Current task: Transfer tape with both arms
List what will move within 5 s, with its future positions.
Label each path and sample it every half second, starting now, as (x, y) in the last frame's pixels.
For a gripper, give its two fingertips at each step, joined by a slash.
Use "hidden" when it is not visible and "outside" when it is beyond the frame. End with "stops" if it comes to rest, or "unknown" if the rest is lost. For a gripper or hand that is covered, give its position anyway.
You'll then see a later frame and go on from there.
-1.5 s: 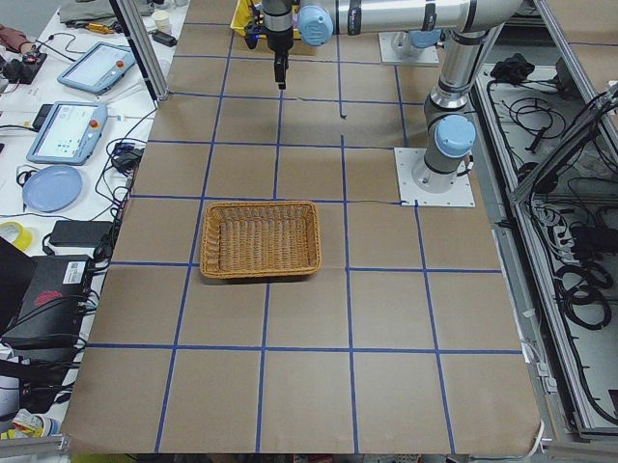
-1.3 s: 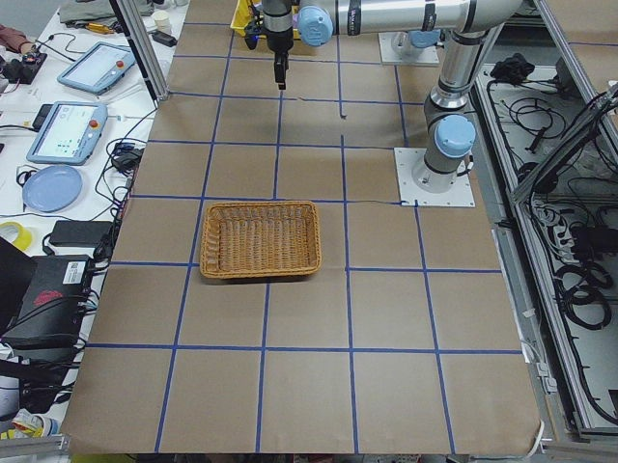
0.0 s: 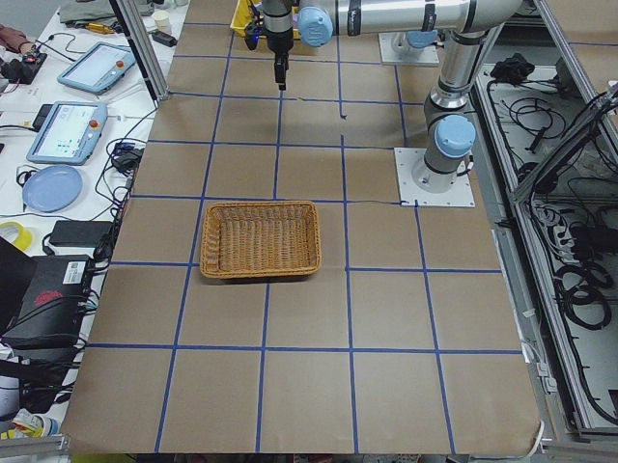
yellow tape roll: hidden hidden hidden hidden hidden hidden hidden hidden (250, 32) (241, 52) (236, 64)
robot's right gripper: outside outside outside outside outside (277, 5)/outside (284, 12)/(277, 5) (281, 10)/(279, 8) outside (256, 1)/outside (246, 27)/(245, 24)

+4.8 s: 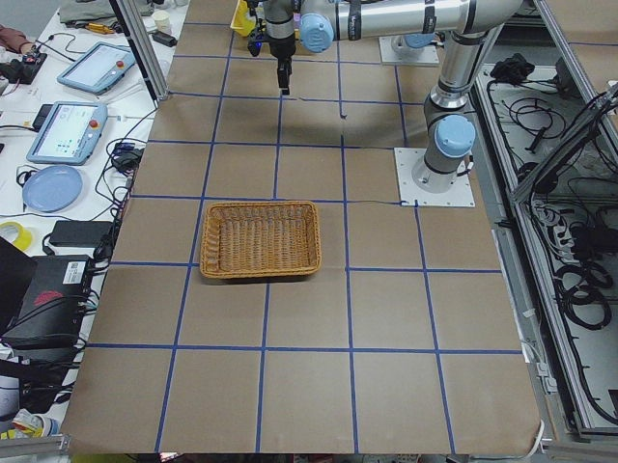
yellow tape roll: (236, 64) (236, 64) (234, 71) (232, 82) (230, 94) stops
robot's left gripper: (287, 95)/(288, 76) (286, 96)/(288, 77) (286, 97)/(288, 78) (286, 97)/(288, 78) (286, 97)/(288, 78) (281, 96)/(283, 77) (250, 89)/(254, 69) (227, 79)/(232, 58) (220, 90)/(225, 70) (215, 102)/(220, 82) (224, 106)/(228, 87)
robot's right gripper: (253, 15)/(251, 12) (237, 44)/(236, 41) (236, 71)/(235, 68) (232, 84)/(233, 81) (232, 86)/(232, 81) (238, 68)/(238, 54) (262, 25)/(262, 12) outside outside stops

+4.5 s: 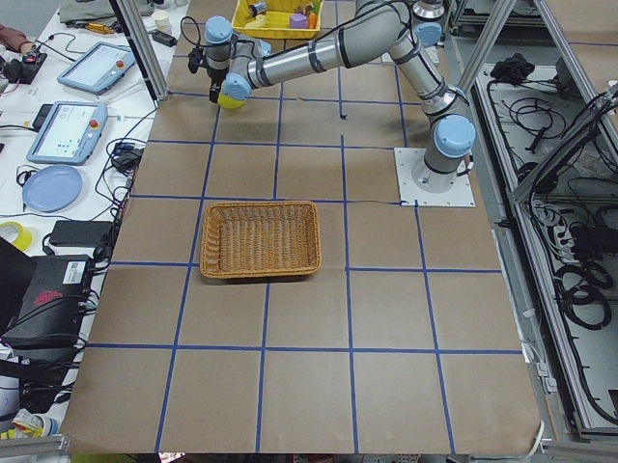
yellow tape roll: (230, 94) (230, 94) (232, 95) (237, 97) (241, 102) (248, 139) (258, 180) (264, 206) (264, 218) (264, 230) (265, 233)
robot's left gripper: (215, 102)/(220, 82) (224, 106)/(228, 87) (231, 108)/(235, 96) (235, 104)/(236, 99) (236, 115)/(237, 110) (240, 149)/(241, 144) (251, 197)/(252, 191) (259, 239)/(261, 233) (258, 251)/(261, 242) (246, 237)/(254, 216) (251, 176)/(255, 156)

